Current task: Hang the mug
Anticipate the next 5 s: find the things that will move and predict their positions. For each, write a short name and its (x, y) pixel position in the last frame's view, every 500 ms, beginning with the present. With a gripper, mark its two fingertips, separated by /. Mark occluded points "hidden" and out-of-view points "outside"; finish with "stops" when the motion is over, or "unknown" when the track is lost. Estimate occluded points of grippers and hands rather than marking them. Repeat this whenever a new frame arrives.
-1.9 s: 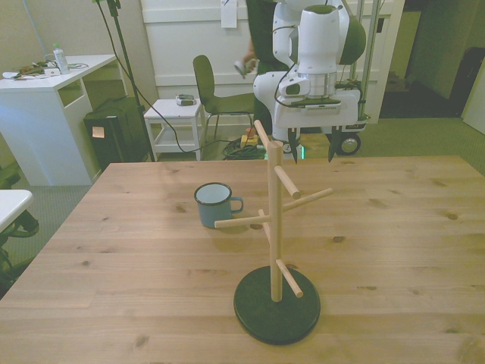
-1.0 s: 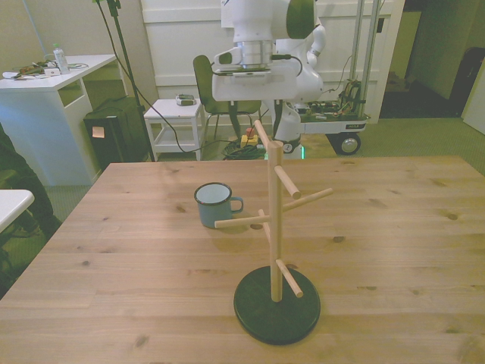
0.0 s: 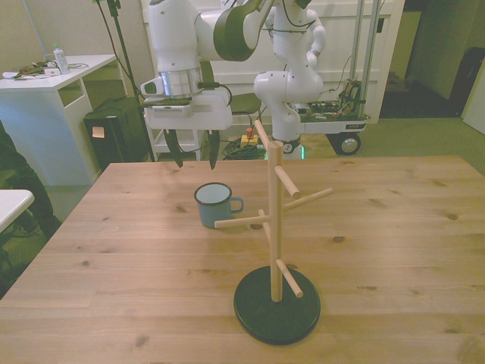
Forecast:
blue enamel mug: (215, 205) (215, 205) (215, 205) (215, 205) (216, 193) (218, 165) (220, 136) (210, 100) (198, 78) (193, 83) (201, 87)
robot gripper: (181, 168)/(212, 169) (180, 189)/(211, 191) (180, 198)/(210, 199) (184, 202)/(207, 203) (190, 190)/(203, 191) (194, 163)/(204, 163) (198, 135)/(204, 135) (186, 99)/(192, 98) (172, 76)/(178, 75) (166, 81)/(172, 80) (173, 86)/(180, 85)

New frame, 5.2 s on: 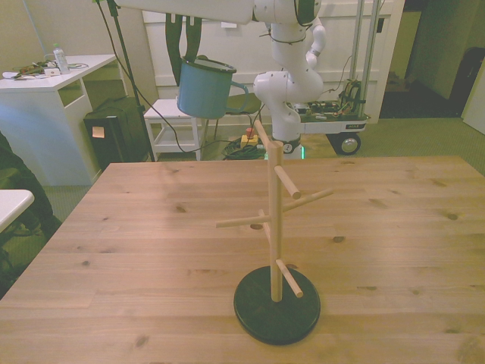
blue enamel mug: (207, 88) (219, 92) (225, 100) (231, 103) (238, 105) (237, 106) (226, 109) (222, 115) (225, 121) (223, 127) (223, 130)
robot gripper: (179, 86)/(186, 86) (190, 91)/(197, 90) (196, 98)/(204, 98) (200, 102)/(209, 101) (205, 105)/(214, 105) (205, 106)/(214, 105) (195, 107)/(204, 107) (192, 113)/(200, 113) (194, 119)/(202, 119) (191, 128)/(199, 127) (190, 132)/(199, 132)

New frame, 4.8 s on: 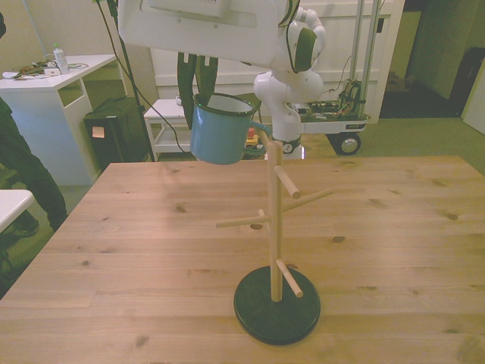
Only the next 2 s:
blue enamel mug: (223, 129) (224, 130) (286, 168) (269, 172) (255, 175)
robot gripper: (190, 130)/(199, 130) (190, 135)/(200, 135) (180, 134)/(204, 137) (163, 125)/(208, 133) (134, 105)/(188, 111)

